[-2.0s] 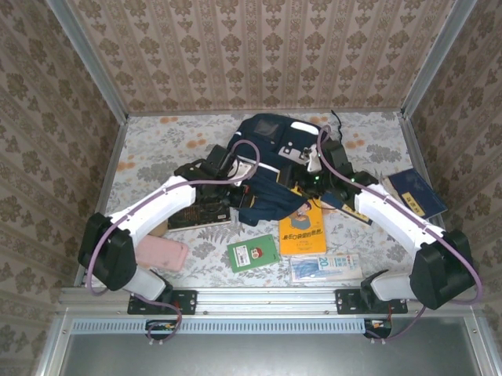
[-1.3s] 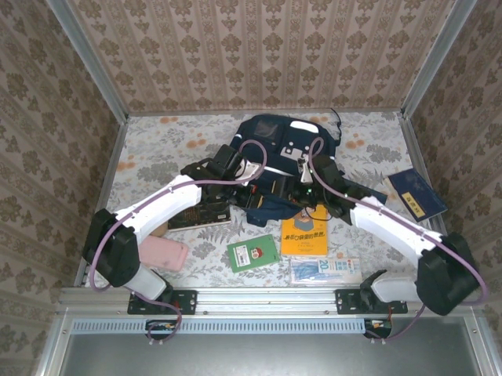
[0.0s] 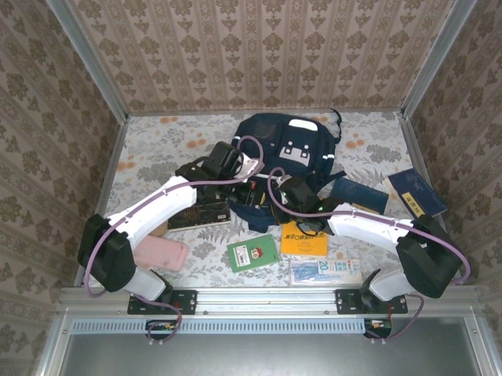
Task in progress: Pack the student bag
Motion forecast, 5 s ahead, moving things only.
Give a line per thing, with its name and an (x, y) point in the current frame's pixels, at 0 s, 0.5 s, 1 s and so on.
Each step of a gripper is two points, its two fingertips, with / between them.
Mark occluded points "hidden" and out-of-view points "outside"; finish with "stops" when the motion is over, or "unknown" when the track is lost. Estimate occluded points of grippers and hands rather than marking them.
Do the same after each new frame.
robot's left gripper: (263, 199)/(263, 199) (247, 206)/(259, 209) (249, 213)/(264, 209) (255, 217)/(268, 210) (258, 211)/(268, 206) (259, 212)/(268, 208) (264, 207)/(264, 207) (263, 205)/(263, 205) (269, 201)/(269, 201) (269, 201)/(269, 201) (263, 203)/(263, 203)
robot's right gripper: (275, 207)/(276, 207) (278, 201)/(283, 200) (286, 197)/(293, 198) (295, 197)/(301, 198) (298, 200)/(304, 201) (299, 199)/(304, 200) (298, 202)/(303, 203) (287, 210)/(298, 212) (279, 203)/(289, 214) (286, 207)/(287, 207) (299, 203)/(299, 204)

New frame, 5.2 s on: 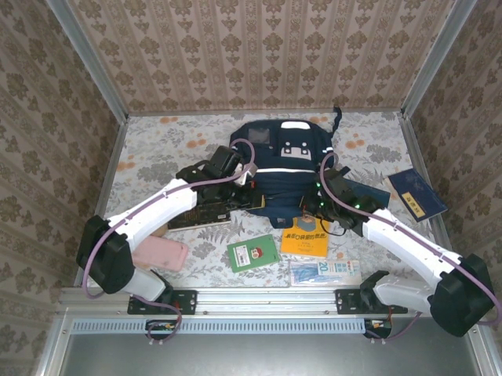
navy backpack: (283, 167) (284, 167) (285, 167) (285, 167) (285, 165) (285, 164) (284, 162) (278, 161) (255, 157) (232, 153) (231, 157)
robot's left gripper: (262, 205)/(262, 205) (259, 206)/(259, 206) (262, 203)/(262, 203) (271, 204)/(271, 204) (272, 206)/(272, 206) (259, 196)/(259, 196) (238, 183)/(240, 183) (221, 176)/(230, 174) (191, 169)/(205, 168) (170, 174)/(186, 173) (180, 174)/(197, 174)
robot's right gripper: (305, 203)/(305, 203) (324, 200)/(324, 200) (322, 183)/(334, 191) (297, 197)/(305, 212) (299, 202)/(299, 202) (309, 191)/(309, 192) (309, 186)/(309, 186) (310, 186)/(311, 186) (293, 167)/(294, 168) (257, 152)/(258, 152) (275, 154)/(288, 157)

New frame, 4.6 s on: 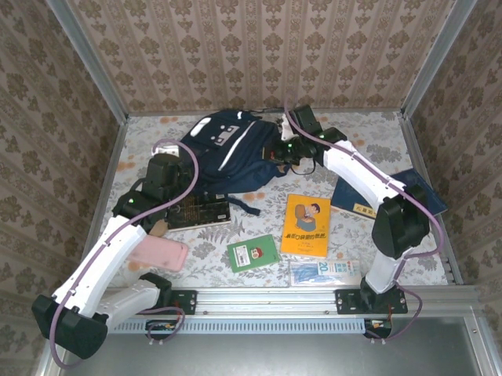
yellow picture book: (306, 225) (306, 225) (306, 225) (306, 225) (306, 225) (303, 223) (303, 221) (304, 205) (302, 187) (280, 171) (273, 166)
robot's left gripper: (170, 173)/(187, 172) (179, 175)/(201, 174) (213, 187)/(239, 192) (256, 206)/(278, 214) (279, 220)/(297, 226) (281, 219)/(295, 221) (282, 220)/(295, 222) (270, 201)/(287, 204) (242, 181)/(262, 179) (254, 169)/(269, 167) (261, 166)/(264, 165)
robot's right gripper: (265, 156)/(265, 156) (281, 149)/(295, 151) (316, 169)/(338, 179) (315, 205)/(338, 216) (313, 218)/(330, 232) (313, 215)/(322, 227) (311, 210)/(315, 215) (314, 206)/(316, 208) (314, 177)/(316, 179) (292, 165)/(293, 166) (286, 163)/(287, 163)

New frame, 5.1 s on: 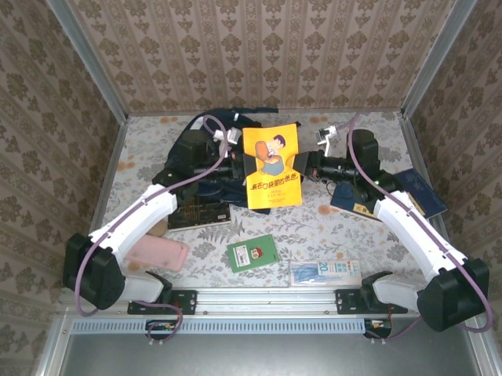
yellow picture book: (272, 166) (248, 151) (240, 141) (237, 132) (260, 141) (347, 164) (359, 181) (353, 184) (344, 184) (325, 173) (311, 151)
robot's left gripper: (261, 166)/(262, 165) (239, 156)/(241, 155) (236, 143)/(238, 141) (230, 139)/(231, 137) (235, 147)/(237, 141) (248, 144)/(268, 142) (276, 166)/(291, 170) (279, 169)/(290, 171) (283, 169)/(283, 169) (269, 144)/(269, 144) (271, 154)/(271, 154)
robot's right gripper: (286, 163)/(288, 164) (288, 160)/(305, 170) (264, 150)/(270, 167) (264, 137)/(263, 150) (264, 147)/(265, 149) (346, 167)/(349, 170) (359, 186)/(363, 189) (354, 186)/(357, 188) (346, 187)/(350, 190) (328, 175)/(332, 177) (321, 155)/(325, 157)

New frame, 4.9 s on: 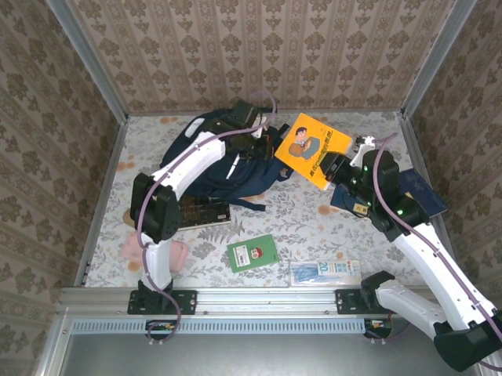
yellow picture book: (313, 150) (305, 156) (299, 163) (298, 170) (298, 173) (299, 174) (302, 174) (298, 164) (268, 158) (234, 151) (226, 154)
robot's left gripper: (270, 155)/(270, 155) (272, 161)/(272, 161) (270, 164)/(270, 164) (273, 172)/(273, 172) (272, 172)/(274, 172) (273, 170)/(273, 170) (256, 134)/(256, 134) (245, 130)/(245, 130) (245, 127)/(245, 127) (238, 124)/(238, 124) (229, 120)/(229, 120)
robot's right gripper: (323, 156)/(326, 158) (309, 160)/(313, 162) (306, 169)/(310, 171) (305, 175)/(309, 176) (305, 176)/(309, 177) (305, 177)/(309, 178) (306, 176)/(310, 177) (311, 162)/(316, 163) (276, 157)/(278, 160) (238, 150)/(240, 153) (237, 153)/(240, 155)

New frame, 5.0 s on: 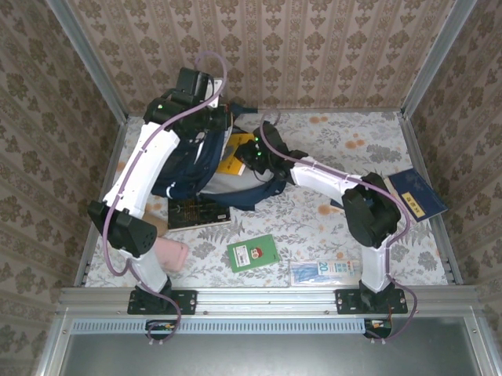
navy backpack: (215, 158) (217, 157) (216, 157) (224, 162) stops
yellow picture book: (226, 154) (212, 152) (210, 158) hidden hidden hidden hidden hidden hidden hidden hidden
teal-blue book with yellow label: (360, 199) (360, 199) (360, 199) (360, 199) (360, 199) (360, 199) (354, 201) (350, 204) (350, 204) (349, 206) (347, 211)
navy book with yellow label: (417, 194) (417, 194) (417, 194) (417, 194) (417, 194) (413, 191) (377, 179) (354, 172) (352, 172) (344, 171) (327, 169)
robot's left gripper: (229, 120)/(229, 120) (239, 119)/(239, 119) (235, 116)/(235, 116) (248, 126)/(248, 126) (249, 156)/(263, 158) (241, 152)/(258, 154) (237, 155)/(254, 156) (238, 155)/(255, 156) (278, 153)/(294, 155) (297, 162)/(312, 161) (299, 167)/(313, 165)
robot's right gripper: (237, 154)/(240, 156) (216, 151)/(218, 154) (215, 151)/(233, 160) (286, 137)/(307, 147) (367, 153)/(390, 168) (379, 167)/(399, 182) (353, 161)/(369, 176) (346, 158)/(365, 173) (362, 160)/(384, 174) (342, 168)/(361, 182) (337, 168)/(350, 186)

